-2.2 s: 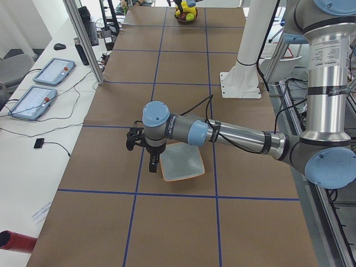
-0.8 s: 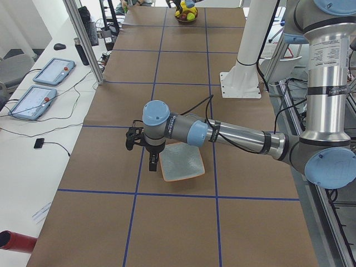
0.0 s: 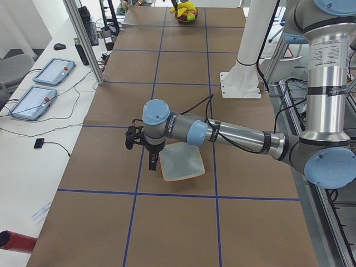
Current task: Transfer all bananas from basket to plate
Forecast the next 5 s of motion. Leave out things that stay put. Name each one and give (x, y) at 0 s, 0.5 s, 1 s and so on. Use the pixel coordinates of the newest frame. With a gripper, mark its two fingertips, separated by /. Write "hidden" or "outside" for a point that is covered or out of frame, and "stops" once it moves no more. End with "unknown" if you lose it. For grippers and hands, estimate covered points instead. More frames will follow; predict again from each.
long yellow banana: (181, 7) (173, 12) (165, 17) (160, 29) (161, 44) (166, 52) (170, 55) (175, 58) (178, 60) stops
robot's left gripper: (153, 168)/(155, 149) (150, 160)/(152, 142) (143, 133)/(145, 117) (146, 109)/(147, 94) (151, 92)/(152, 78) (160, 81)/(161, 67) (168, 74)/(170, 60) (173, 71)/(178, 56) (176, 70)/(181, 56) (178, 69)/(183, 55) (179, 68)/(184, 55)
robot's right gripper: (176, 10)/(175, 8) (169, 12)/(168, 10) (160, 16)/(160, 14) (154, 28)/(155, 27) (155, 43)/(156, 42) (159, 50)/(159, 50) (165, 55)/(164, 56) (168, 56)/(166, 58) (170, 55)/(168, 57) stops

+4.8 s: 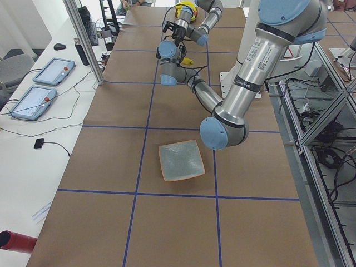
long yellow banana: (180, 61) (180, 61) (180, 61) (180, 62) (180, 63) (175, 89) (171, 122) (172, 139) (173, 150) (174, 160) (175, 163)
robot's left gripper: (179, 68)/(184, 55) (180, 68)/(185, 55) (181, 66)/(185, 57) (183, 64)/(185, 58) (182, 67)/(183, 60) (176, 92)/(175, 86) (178, 127)/(177, 120) (178, 148)/(177, 142) (181, 161)/(180, 155) (182, 167)/(180, 160) (181, 167)/(180, 161)
robot's right gripper: (172, 54)/(170, 57) (172, 54)/(170, 57) (172, 54)/(171, 56) (172, 52)/(170, 56) (175, 46)/(171, 53) (171, 48)/(169, 51) (169, 49)/(168, 50) (166, 50)/(166, 51) stops

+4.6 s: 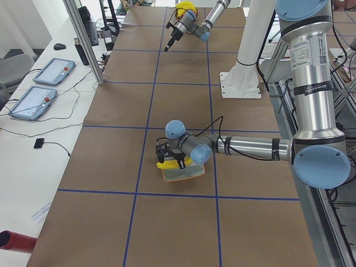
robot's left gripper: (182, 167)/(180, 161) (182, 167)/(180, 160) (183, 167)/(182, 161) (185, 169)/(182, 159) (184, 168)/(182, 154) (181, 157)/(179, 142) (177, 154)/(175, 138) (174, 152)/(173, 136) (172, 152)/(171, 136) stops
robot's right gripper: (165, 50)/(165, 51) (165, 50)/(165, 51) (165, 50)/(165, 51) (165, 50)/(165, 51) (164, 48)/(163, 50) (158, 41)/(158, 42) (158, 26)/(159, 24) (163, 10)/(164, 7) (172, 3)/outside outside (185, 2)/outside

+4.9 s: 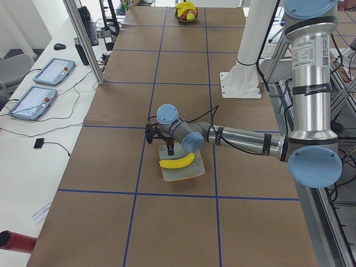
curved yellow banana: (186, 5) (186, 5) (186, 5) (186, 5) (186, 5) (186, 5) (185, 6) (179, 7) (167, 8) (154, 9) (147, 16)
robot's left gripper: (171, 152)/(170, 136) (169, 152)/(168, 137) (168, 153)/(167, 137) (168, 152)/(167, 137) (168, 152)/(167, 136) (168, 152)/(167, 136) (168, 151)/(167, 136) (168, 150)/(167, 135) (161, 145)/(160, 130) (153, 141)/(153, 126) (148, 134)/(148, 119)
robot's right gripper: (185, 2)/outside (187, 3)/(188, 1) (186, 4)/(188, 2) (187, 5)/(188, 3) (187, 5)/(188, 3) (186, 5)/(187, 4) (183, 1)/(184, 1) outside outside (155, 3)/(156, 2) (146, 18)/(148, 17)

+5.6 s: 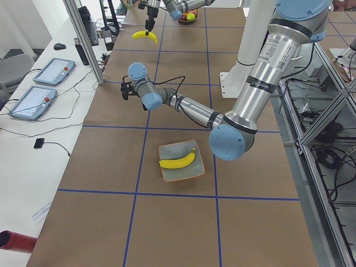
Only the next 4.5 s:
curved yellow banana: (146, 35) (152, 41) (159, 47) (164, 51) (167, 52) (167, 51) (166, 52) (166, 54) (166, 64) (165, 82)
robot's left gripper: (146, 109)/(145, 95) (152, 89)/(149, 75) (155, 74)/(151, 61) (161, 63)/(155, 50) (163, 59)/(157, 46) (165, 58)/(160, 45) (165, 56)/(162, 46) (165, 54)/(163, 49) (166, 66)/(164, 60) (165, 94)/(163, 88)
robot's right gripper: (147, 35)/(149, 35) (152, 40)/(154, 41) (159, 44)/(160, 47) (166, 49)/(167, 53) (169, 51)/(169, 54) (170, 49)/(169, 53) (169, 49)/(168, 52) (170, 45)/(170, 52) (170, 39)/(169, 47) (163, 39)/(163, 45)

